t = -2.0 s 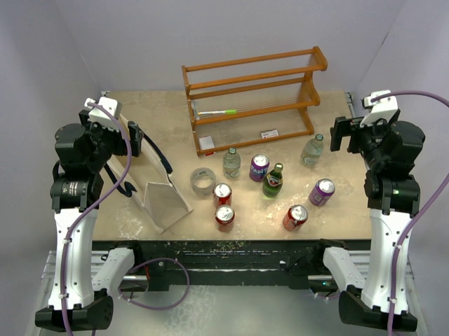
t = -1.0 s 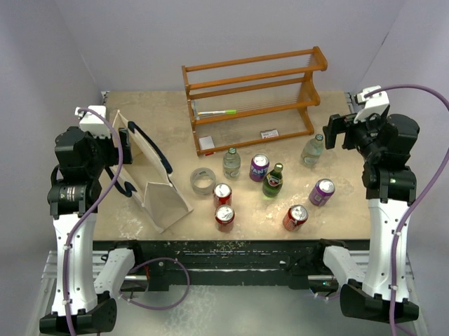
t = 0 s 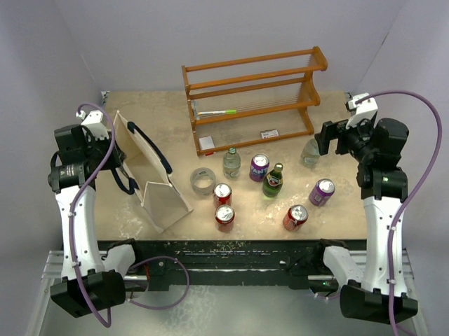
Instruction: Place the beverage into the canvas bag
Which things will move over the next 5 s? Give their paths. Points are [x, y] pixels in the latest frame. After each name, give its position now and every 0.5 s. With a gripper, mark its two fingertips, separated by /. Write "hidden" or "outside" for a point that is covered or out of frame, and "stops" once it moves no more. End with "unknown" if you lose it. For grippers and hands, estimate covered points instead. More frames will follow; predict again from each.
robot's left gripper: [120, 155]/[125, 155] [134, 155]/[134, 155] [145, 151]/[145, 151] [144, 149]/[149, 153] [135, 110]/[156, 127] [206, 122]/[217, 143] [221, 165]/[226, 186] [221, 171]/[229, 191] [222, 178]/[230, 197] [221, 182]/[229, 200] [221, 187]/[226, 201]
robot's right gripper: [317, 134]/[346, 125] [313, 130]/[340, 122] [304, 131]/[328, 120] [280, 147]/[297, 127] [276, 150]/[293, 132] [297, 140]/[320, 126] [301, 141]/[325, 128] stops

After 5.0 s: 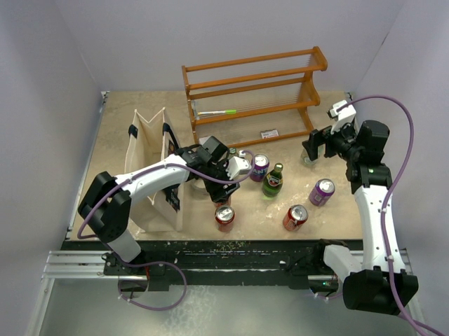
red cola can: [222, 195] [221, 195] [213, 152] [165, 127] [148, 139] [155, 154] [164, 162] [168, 165] [167, 164] [169, 164] [173, 154]
robot's left gripper: [221, 187]/[226, 202] [219, 186]/[224, 201] [211, 142]/[217, 160] [147, 114]/[164, 128] [137, 129]/[154, 141] [147, 141]/[163, 150] [161, 153]/[174, 161] [166, 161]/[177, 170] [162, 160]/[175, 169] [161, 154]/[174, 164] [165, 142]/[176, 154]
robot's right gripper: [304, 142]/[328, 130] [302, 145]/[326, 133] [302, 141]/[325, 129] [293, 141]/[314, 128] [281, 140]/[299, 124] [240, 133]/[250, 115] [206, 146]/[214, 130] [180, 137]/[190, 124] [173, 134]/[181, 129] [179, 133]/[181, 132] [186, 134]/[187, 133]

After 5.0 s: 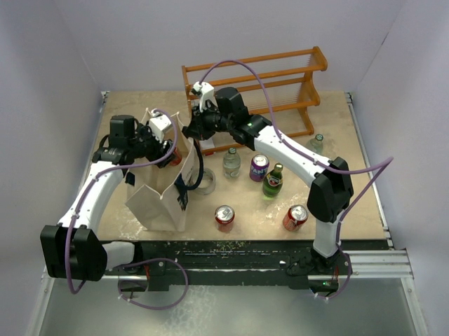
red cola can: [173, 154] [175, 154] [177, 153] [179, 154] [180, 158] stops
robot's left gripper: [165, 144]/[176, 156] [162, 137]/[175, 148] [169, 141]/[180, 154] [173, 145]/[181, 159] [175, 147]/[183, 161] [174, 150]/[183, 162] [177, 150]/[186, 161] [177, 150]/[187, 160] [176, 146]/[189, 160] [174, 138]/[187, 153] [167, 121]/[182, 139]

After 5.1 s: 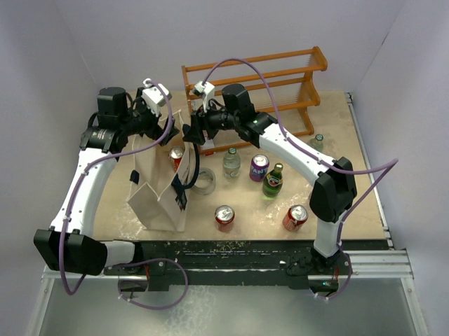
red cola can: [224, 218] [224, 218] [224, 218] [224, 218] [224, 218] [224, 218] [225, 218] [227, 200] [224, 173] [191, 144] [161, 140]
robot's left gripper: [161, 112]/[179, 130] [163, 108]/[182, 127] [204, 141]/[209, 168] [224, 189]/[217, 214] [226, 201]/[218, 224] [229, 205]/[223, 226] [231, 209]/[226, 226] [232, 200]/[228, 217] [228, 160]/[226, 182] [176, 123]/[185, 144] [149, 128]/[162, 144]
robot's right gripper: [183, 139]/[192, 129] [189, 135]/[199, 121] [261, 112]/[277, 99] [301, 124]/[324, 113] [300, 124]/[322, 112] [299, 123]/[321, 112] [299, 125]/[320, 113] [299, 126]/[320, 113] [281, 123]/[299, 107] [245, 132]/[256, 113] [206, 138]/[214, 121]

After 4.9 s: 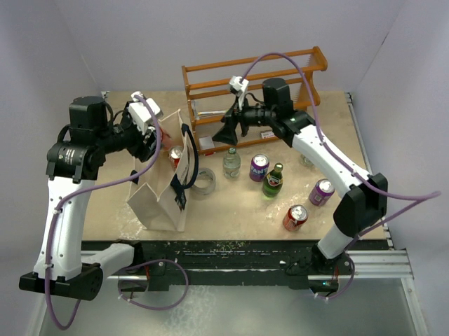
red cola can: [161, 139] [158, 146] [160, 153] [164, 156] [165, 156] [164, 157] [163, 158] [162, 159] [161, 160] hidden hidden
robot's left gripper: [150, 126]/[164, 143] [147, 137]/[161, 150] [152, 141]/[166, 153] [160, 144]/[170, 158] [160, 143]/[168, 159] [163, 141]/[169, 158] [160, 147]/[165, 163] [159, 148]/[166, 163] [160, 146]/[168, 161] stops
robot's right gripper: [212, 138]/[220, 121] [182, 135]/[192, 121] [178, 139]/[187, 128] [182, 136]/[185, 133] [186, 135]/[187, 133] [186, 135]/[188, 134] [187, 135]/[188, 134] [188, 135]/[189, 134] stops

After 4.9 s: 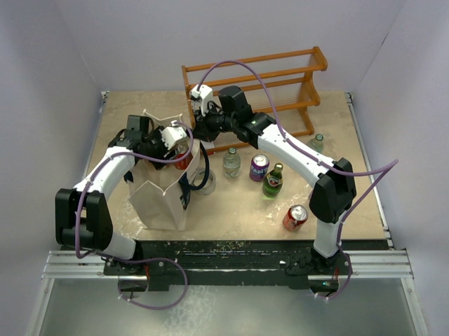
robot's left gripper: [161, 148]/[170, 162] [162, 149]/[170, 163] [160, 148]/[171, 163] [159, 145]/[172, 162] [157, 138]/[172, 156] [157, 137]/[172, 155] [156, 132]/[171, 152] [152, 122]/[168, 144] [146, 109]/[165, 132] [156, 115]/[170, 138] [160, 137]/[169, 163]
robot's right gripper: [191, 136]/[192, 134] [191, 136]/[192, 134] [191, 136]/[192, 134] [190, 136]/[192, 134] [190, 137]/[192, 135] [189, 139]/[193, 134] [186, 144]/[192, 134] [188, 142]/[196, 126] [239, 126]/[251, 110] [258, 142]/[268, 127] [261, 140]/[272, 123]

